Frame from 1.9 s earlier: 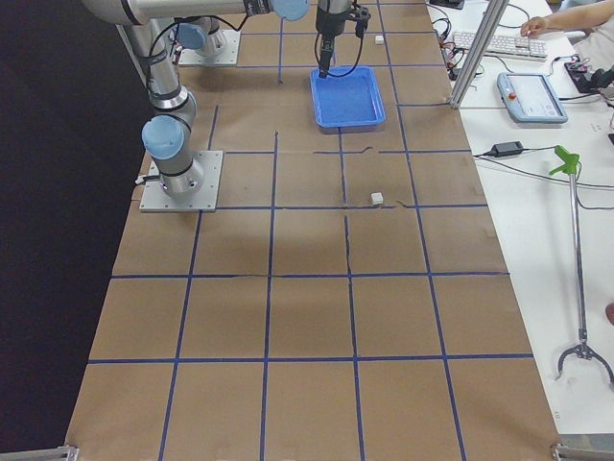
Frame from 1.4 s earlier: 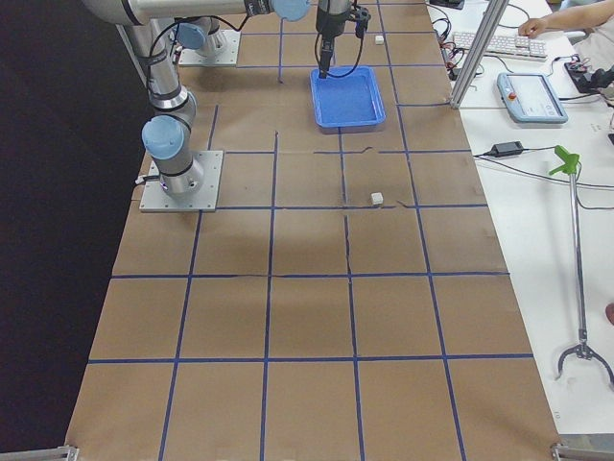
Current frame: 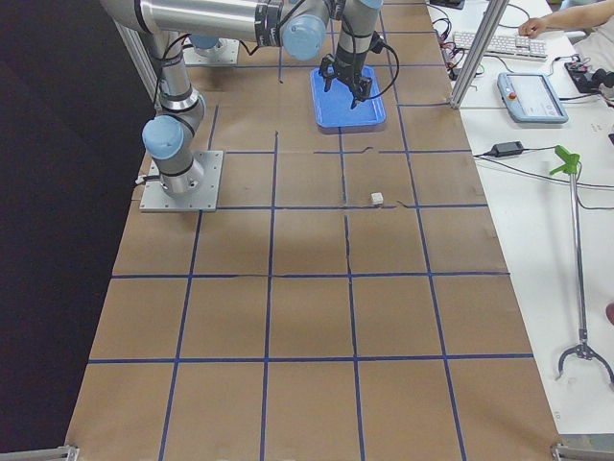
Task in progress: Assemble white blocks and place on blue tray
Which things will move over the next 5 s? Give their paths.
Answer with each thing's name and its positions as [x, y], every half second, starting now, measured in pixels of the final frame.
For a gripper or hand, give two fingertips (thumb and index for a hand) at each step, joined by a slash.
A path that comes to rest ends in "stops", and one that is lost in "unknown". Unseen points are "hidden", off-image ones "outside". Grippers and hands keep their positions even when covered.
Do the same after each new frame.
small white block: [379, 39] [379, 39] [379, 39] [379, 39] [380, 40] [382, 41] [382, 44] [358, 71] [342, 90] [340, 93] [338, 95]
robot's left gripper: outside outside/[368, 7] [376, 24]/[376, 35] [378, 34]/[378, 44] [377, 38]/[377, 45] [382, 36]/[380, 40] [381, 47]/[375, 51] [357, 77]/[349, 79] [344, 90]/[336, 91] [342, 93]/[334, 94] [342, 95]/[334, 96]
robot's right gripper: [329, 93]/[353, 108] [349, 132]/[379, 134] [371, 167]/[398, 163] [371, 193]/[396, 189] [366, 199]/[390, 195] [368, 198]/[391, 194] [376, 196]/[385, 194] [380, 188]/[390, 186] [367, 163]/[377, 162] [353, 143]/[364, 143] [350, 134]/[360, 135]

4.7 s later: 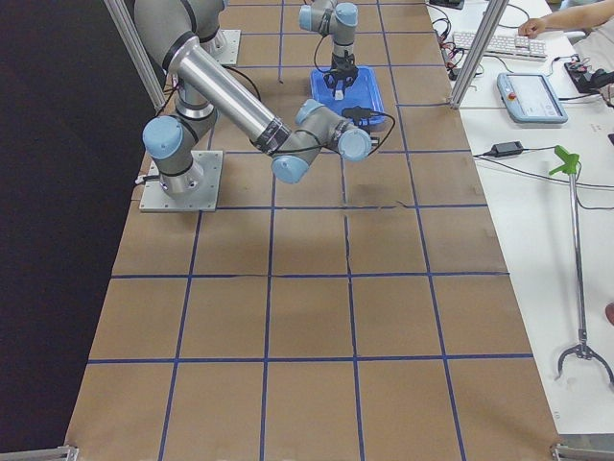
human hand: [528, 37]/[519, 35] [528, 37]/[519, 35] [528, 37]/[519, 35] [534, 35]/[526, 32] [540, 33]/[533, 30] [544, 32]/[537, 29] outside outside outside outside outside
robot's left gripper: [342, 94]/[334, 95] [346, 93]/[331, 95] [352, 69]/[331, 72] [343, 23]/[322, 26] outside/[316, 7] outside outside outside outside stops
robot's right gripper: [351, 138]/[361, 138] [350, 134]/[360, 134] [350, 133]/[360, 134] [350, 130]/[360, 130] [353, 107]/[362, 106] [351, 90]/[361, 90] [344, 98]/[353, 98] [337, 102]/[345, 102] [333, 101]/[341, 101] stops

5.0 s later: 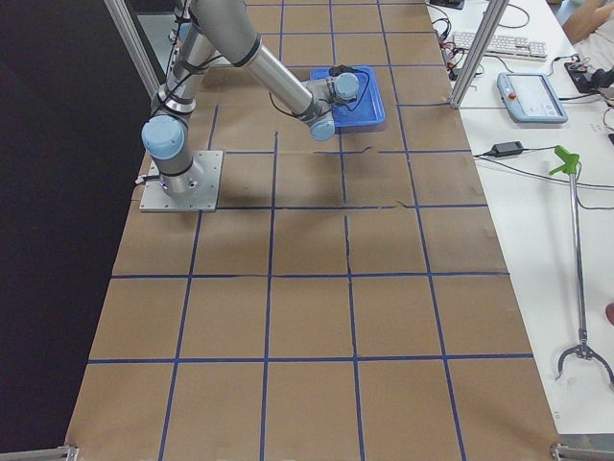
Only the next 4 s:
robot's right gripper: [331, 101]/[340, 101] [331, 101]/[340, 101] [331, 101]/[340, 101] [331, 101]/[340, 101] [329, 100]/[342, 101] [333, 92]/[355, 96] [342, 84]/[362, 94] [336, 81]/[350, 97] [329, 64]/[336, 83]

